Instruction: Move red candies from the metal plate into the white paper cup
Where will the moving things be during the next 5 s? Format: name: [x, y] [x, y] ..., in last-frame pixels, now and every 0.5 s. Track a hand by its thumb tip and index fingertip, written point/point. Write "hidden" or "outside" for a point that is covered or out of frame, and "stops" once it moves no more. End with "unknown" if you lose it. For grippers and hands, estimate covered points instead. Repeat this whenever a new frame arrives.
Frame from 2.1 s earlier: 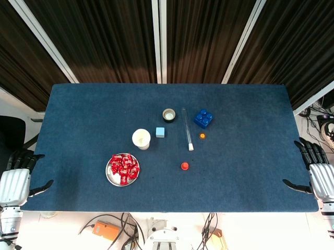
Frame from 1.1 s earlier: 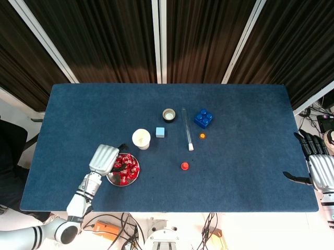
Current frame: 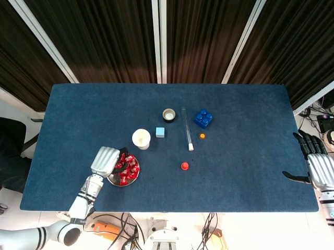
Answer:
red wrapped candy: [126, 159] [138, 142] [144, 140] [145, 143] stops
red wrapped candy: [117, 166] [117, 166] [117, 166] [117, 166] [117, 166] [117, 166] [120, 162] [138, 143] [141, 140] stops
left robot hand: [126, 164]/[127, 154] [137, 146]/[136, 138] [134, 143]/[135, 130] [122, 155]/[124, 140] [116, 168]/[118, 156] [117, 171]/[118, 159] [121, 166]/[121, 157] [137, 147]/[137, 139] [133, 145]/[132, 134] [119, 155]/[121, 141] [114, 164]/[116, 153]
right robot hand: [282, 172]/[293, 133] [285, 173]/[298, 134] [287, 173]/[300, 133] [284, 171]/[296, 132] [282, 171]/[293, 131] [282, 171]/[292, 132] [282, 172]/[292, 132] [284, 172]/[295, 133] stops

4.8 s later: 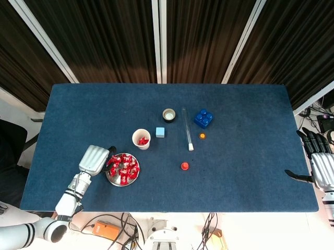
red wrapped candy: [114, 160] [115, 160] [115, 160] [115, 162] [132, 142] [139, 135] [140, 137] stops
red wrapped candy: [113, 166] [112, 167] [111, 167] [111, 167] [111, 168] [112, 168] [112, 168] [112, 168] [113, 168] [115, 166] [133, 147]
left robot hand: [112, 164]/[115, 153] [117, 164]/[118, 153] [117, 166]/[117, 155] [118, 166]/[118, 157] [133, 146]/[132, 139] [140, 139]/[141, 131] [123, 154]/[124, 144] [111, 167]/[114, 155] [110, 173]/[113, 161] [115, 170]/[116, 161] [134, 151]/[134, 143]
right robot hand: [285, 170]/[296, 131] [285, 170]/[297, 131] [285, 171]/[296, 131] [285, 171]/[297, 131] [287, 171]/[299, 132] [290, 173]/[303, 134] [286, 171]/[298, 132] [283, 171]/[294, 131] stops

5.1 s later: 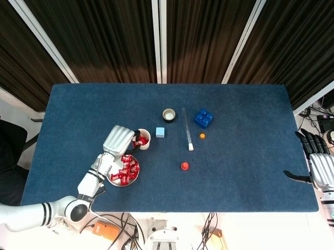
red wrapped candy: [115, 177] [115, 177] [115, 177] [114, 177] [114, 177] [115, 175] [119, 169] [135, 146] [141, 135] stops
left robot hand: [139, 146]/[138, 139] [139, 144]/[141, 130] [123, 157]/[124, 143] [119, 173]/[120, 160] [119, 181]/[118, 167] [115, 179]/[115, 169] [121, 173]/[119, 164] [136, 150]/[134, 141] [140, 139]/[139, 130] [130, 146]/[132, 130] [119, 160]/[120, 148]

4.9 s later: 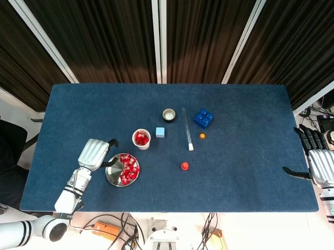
red wrapped candy: [133, 161] [133, 161] [133, 161] [133, 162] [133, 164] [131, 161] [136, 140] [139, 136] stops
left robot hand: [117, 159]/[117, 146] [128, 166]/[130, 153] [130, 165]/[132, 154] [132, 167]/[132, 156] [133, 169]/[134, 159] [130, 166]/[131, 156] [135, 147]/[133, 138] [138, 141]/[137, 131] [125, 148]/[126, 137] [121, 156]/[122, 145] [123, 163]/[125, 152]

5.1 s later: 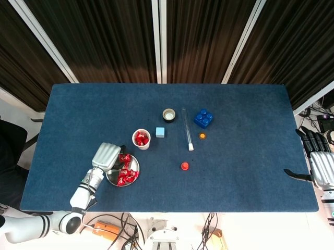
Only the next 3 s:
red wrapped candy: [125, 158] [125, 158] [125, 158] [125, 146] [137, 137] stops
left robot hand: [124, 164]/[125, 153] [125, 164]/[125, 154] [126, 162]/[125, 153] [126, 150]/[124, 142] [137, 142]/[136, 134] [128, 145]/[128, 132] [93, 154]/[90, 135]
right robot hand: [284, 169]/[295, 129] [284, 169]/[296, 129] [284, 169]/[296, 129] [285, 170]/[297, 130] [290, 171]/[303, 131] [288, 170]/[302, 130] [289, 173]/[303, 133]

